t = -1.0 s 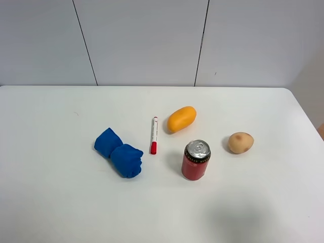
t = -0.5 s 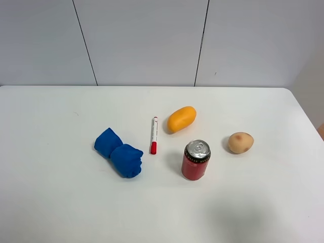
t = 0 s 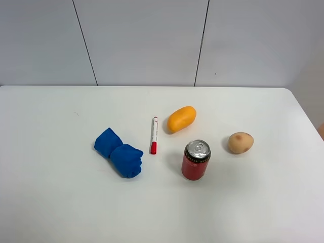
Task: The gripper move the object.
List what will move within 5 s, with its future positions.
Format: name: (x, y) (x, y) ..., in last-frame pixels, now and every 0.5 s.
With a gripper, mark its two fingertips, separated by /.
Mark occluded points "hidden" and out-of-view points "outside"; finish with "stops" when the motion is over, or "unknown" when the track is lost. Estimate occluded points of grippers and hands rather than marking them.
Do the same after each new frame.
tan potato with brown spots: (240, 143) (240, 143) (240, 143) (240, 143) (240, 144) (206, 123) (169, 100) (135, 83) (133, 109) (132, 122) (132, 124)
black robot gripper: outside (262, 121)/(302, 123) (243, 134)/(278, 135) (235, 140)/(267, 141) (234, 143)/(257, 144) (202, 122)/(220, 121) (167, 98)/(180, 96) (135, 81)/(144, 77) (132, 108)/(140, 103) (126, 109)/(140, 103) (119, 88)/(144, 78)

